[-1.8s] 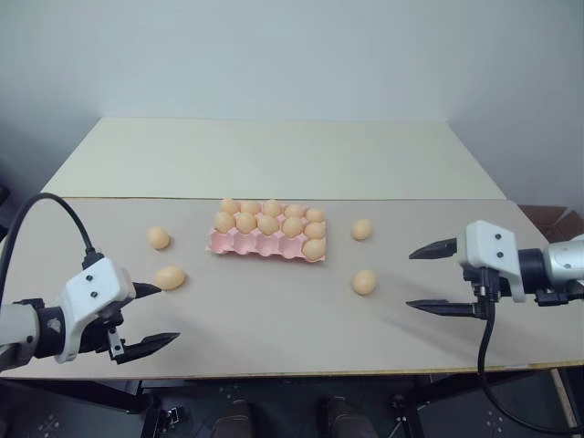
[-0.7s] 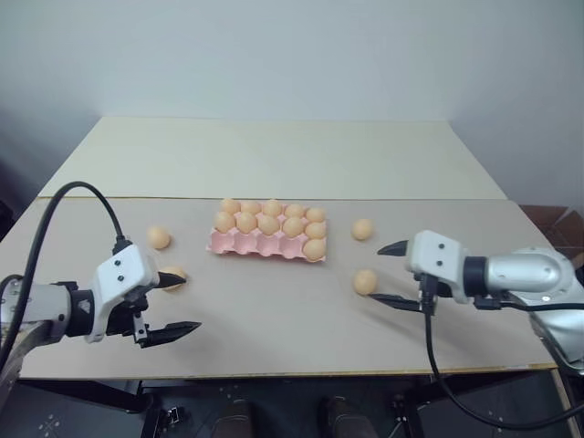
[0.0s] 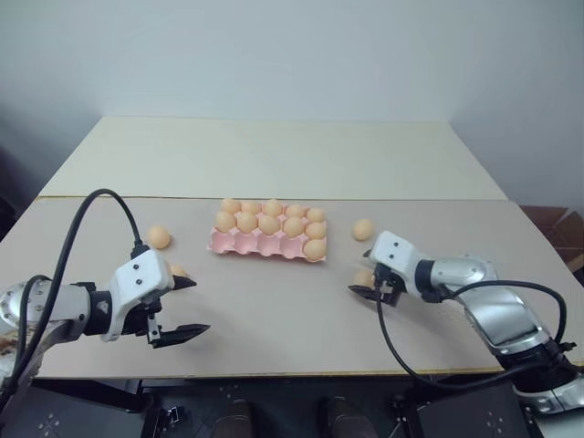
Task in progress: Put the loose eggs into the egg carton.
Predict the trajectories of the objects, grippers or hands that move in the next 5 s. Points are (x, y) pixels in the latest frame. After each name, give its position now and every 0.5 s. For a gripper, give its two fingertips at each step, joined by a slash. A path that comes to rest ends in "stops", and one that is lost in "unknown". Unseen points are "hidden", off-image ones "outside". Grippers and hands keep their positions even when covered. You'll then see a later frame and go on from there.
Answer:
light brown egg: (364, 282) (365, 280) (346, 260) (303, 226) (291, 239) (285, 245) stops
right gripper: (362, 255)/(348, 287) (364, 262)/(350, 288) (345, 247)/(332, 271) (303, 214)/(289, 237) (293, 212)/(278, 242) (338, 218)/(322, 254) (393, 231)/(377, 269) (388, 227)/(371, 260) (356, 209)/(338, 236) (353, 210)/(336, 236) (351, 214)/(339, 235)

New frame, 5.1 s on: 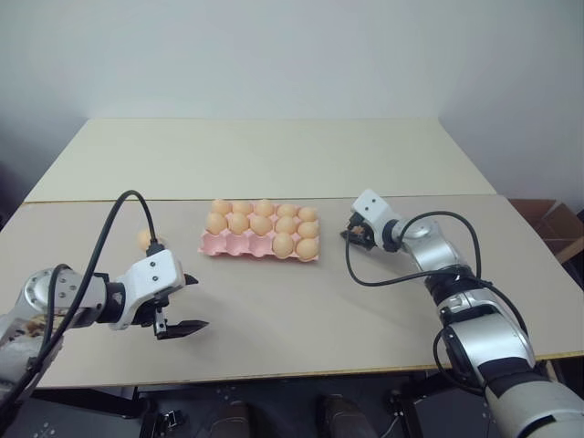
light brown egg: (358, 227) (329, 193) (260, 220) (260, 242) (262, 245) (262, 245) (264, 245) stops
light brown egg: hidden hidden (164, 280) (163, 280) (164, 280) (164, 280) (167, 279) (170, 279) (183, 274) (221, 243) (238, 238)
left gripper: (199, 281)/(209, 323) (192, 289)/(203, 331) (186, 299)/(196, 341) (183, 300)/(195, 342) (168, 301)/(185, 341) (126, 290)/(160, 318) (140, 263)/(177, 282) (170, 264)/(198, 281) (184, 261)/(205, 273) (224, 230)/(242, 244) (240, 217)/(260, 237)
right gripper: (351, 216)/(339, 234) (327, 180)/(310, 204) (260, 207)/(245, 234) (262, 222)/(246, 246) (302, 228)/(291, 266) (334, 254)/(325, 296) (341, 264)/(330, 305) (352, 265)/(337, 305) (352, 261)/(337, 301) (354, 260)/(336, 297) (358, 262)/(338, 299)

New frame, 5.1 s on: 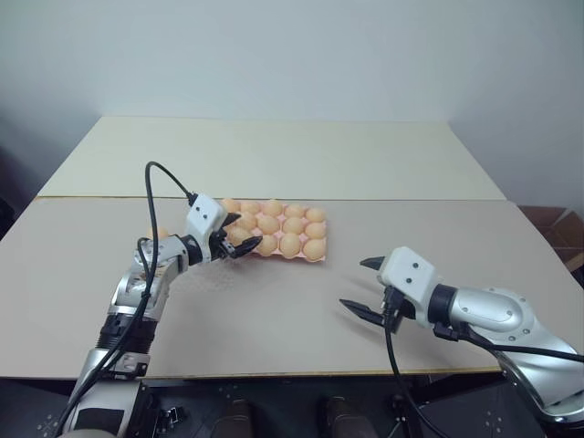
light brown egg: (158, 237) hidden (156, 238) (156, 238) (157, 237) (160, 238) (178, 231) (213, 218) (216, 232) (222, 241) (222, 241)
left gripper: (242, 215)/(263, 236) (204, 234)/(231, 256) (126, 243)/(171, 255) (104, 235)/(155, 246) (128, 220)/(170, 226) (143, 226)/(177, 230) (167, 221)/(194, 227) (202, 209)/(231, 218) (204, 222)/(235, 231) (203, 228)/(240, 241) (180, 240)/(214, 261)
right gripper: (360, 263)/(339, 299) (359, 262)/(339, 299) (349, 257)/(332, 294) (346, 255)/(329, 292) (348, 260)/(330, 297) (351, 260)/(333, 298) (354, 261)/(335, 297) (357, 262)/(336, 297) (356, 262)/(334, 297) (353, 262)/(332, 297) (372, 264)/(355, 303)

